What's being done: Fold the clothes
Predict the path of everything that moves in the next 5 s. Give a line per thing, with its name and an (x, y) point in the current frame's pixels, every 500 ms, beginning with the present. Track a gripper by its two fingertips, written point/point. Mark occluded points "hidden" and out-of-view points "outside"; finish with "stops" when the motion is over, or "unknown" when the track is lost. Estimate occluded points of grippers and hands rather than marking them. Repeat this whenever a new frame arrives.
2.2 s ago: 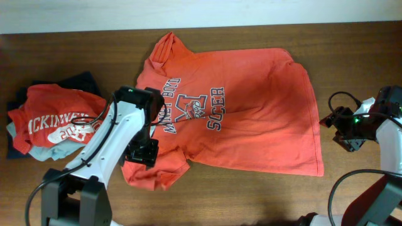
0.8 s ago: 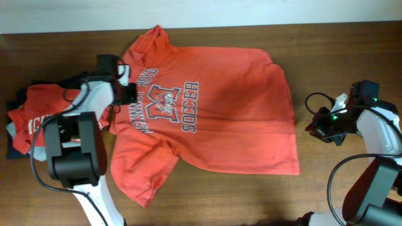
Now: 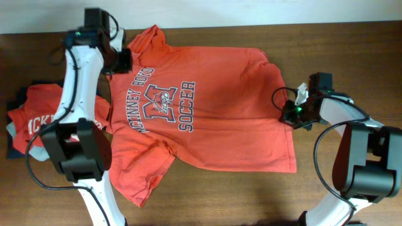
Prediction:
orange soccer T-shirt: (199, 112) (222, 114) (222, 114) (222, 114) (222, 114) (222, 114) (222, 114) (222, 114) (225, 111) stops
robot's left gripper: (123, 69)/(130, 68) (127, 62)/(142, 63) (142, 77)/(154, 78) (131, 102)/(143, 102) (116, 163)/(137, 158) (147, 213)/(157, 208) (137, 214)/(159, 202) (140, 216)/(156, 207) (145, 193)/(145, 193) (135, 162)/(135, 162) (135, 160)/(135, 160)
robot's right gripper: (282, 120)/(282, 120) (310, 121)/(314, 125) (289, 100)/(296, 103) (303, 110)/(313, 117) (306, 122)/(327, 138) (304, 126)/(325, 141) (304, 126)/(325, 141) (304, 126)/(325, 141) (306, 125)/(327, 140) (320, 153)/(336, 174) (322, 159)/(326, 168)

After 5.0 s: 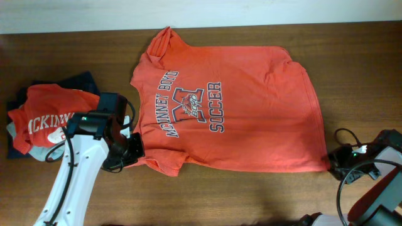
orange soccer T-shirt: (226, 109) (226, 105) (227, 102) (227, 100) (227, 99) (227, 99) (227, 99) (227, 99) (226, 99) (224, 100) (222, 102)
robot's left gripper: (135, 160)/(135, 160) (129, 158)/(129, 158) (126, 116)/(126, 116) (134, 101)/(134, 101) (139, 88)/(139, 88) (121, 92)/(151, 92) (128, 141)/(156, 136) (143, 143)/(147, 142) (134, 144)/(134, 144) (131, 146)/(131, 146) (112, 150)/(120, 145)
robot's right gripper: (322, 159)/(326, 168) (332, 164)/(333, 164) (333, 134)/(334, 134) (333, 117)/(333, 118) (335, 111)/(336, 111) (327, 108)/(338, 122) (319, 133)/(331, 151) (315, 136)/(327, 153) (306, 134)/(320, 151) (308, 142)/(309, 143) (308, 142)/(311, 147)

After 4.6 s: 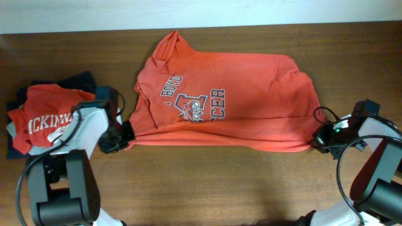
robot's left gripper: (124, 148)/(124, 148) (108, 145)/(120, 139) (102, 137)/(119, 132) (113, 127)/(129, 125) (155, 130)/(168, 134) (164, 118)/(164, 119) (164, 103)/(182, 110) (145, 53)/(164, 58) (158, 62)/(173, 66) (158, 68)/(161, 69) (147, 37)/(147, 37)
robot's right gripper: (310, 144)/(310, 144) (308, 141)/(314, 150) (320, 132)/(331, 146) (320, 132)/(331, 146) (319, 132)/(331, 147) (319, 133)/(331, 147) (319, 133)/(331, 147) (318, 95)/(328, 104) (298, 79)/(311, 87) (300, 83)/(313, 91) (300, 86)/(314, 94)

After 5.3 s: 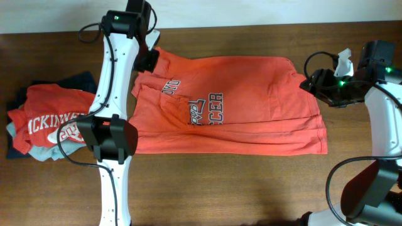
robot's left gripper: (144, 68)/(144, 68) (136, 61)/(155, 67) (153, 57)/(168, 64) (159, 61)/(173, 68) (162, 65)/(167, 67) (168, 69)/(168, 69) (157, 57)/(167, 62) (162, 71)/(165, 72) (168, 84)/(168, 84) (193, 77)/(193, 77) (193, 84)/(206, 86)
robot's right gripper: (300, 86)/(314, 94) (300, 87)/(314, 95) (300, 87)/(313, 96) (300, 90)/(314, 98) (300, 90)/(314, 98) (300, 90)/(314, 98) (301, 88)/(315, 96) (301, 88)/(315, 97) (304, 77)/(318, 85) (304, 63)/(319, 70) (303, 62)/(320, 70)

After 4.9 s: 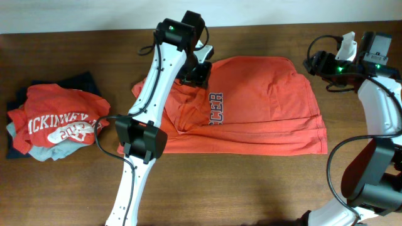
robot's left gripper: (197, 85)/(208, 87) (113, 53)/(134, 53) (91, 87)/(118, 85) (173, 122)/(190, 126) (179, 128)/(179, 128) (163, 101)/(163, 101) stops
robot's right gripper: (304, 62)/(319, 70) (298, 67)/(314, 76) (296, 65)/(312, 74) (296, 64)/(309, 76) (296, 64)/(309, 76) (296, 56)/(312, 63) (291, 60)/(305, 68) (290, 48)/(306, 56) (275, 54)/(290, 59) (285, 65)/(286, 65) (299, 45)/(299, 45)

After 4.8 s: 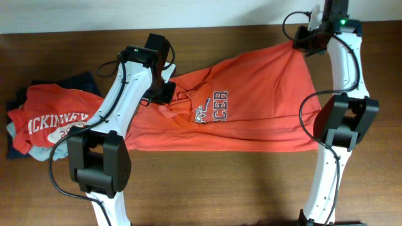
robot's left gripper: (160, 101)/(162, 102) (158, 101)/(163, 102) (184, 88)/(198, 98) (193, 94)/(196, 97) (187, 72)/(187, 72) (162, 69)/(162, 69) (163, 70)/(163, 70) (165, 71)/(165, 71) stops
robot's right gripper: (295, 43)/(295, 43) (302, 62)/(303, 62) (303, 63)/(305, 64) (303, 62)/(305, 62) (303, 59)/(305, 60) (306, 57)/(311, 58) (270, 46)/(280, 49) (268, 52)/(278, 54) (274, 41)/(285, 46) (268, 49)/(282, 52) (285, 56)/(286, 56)

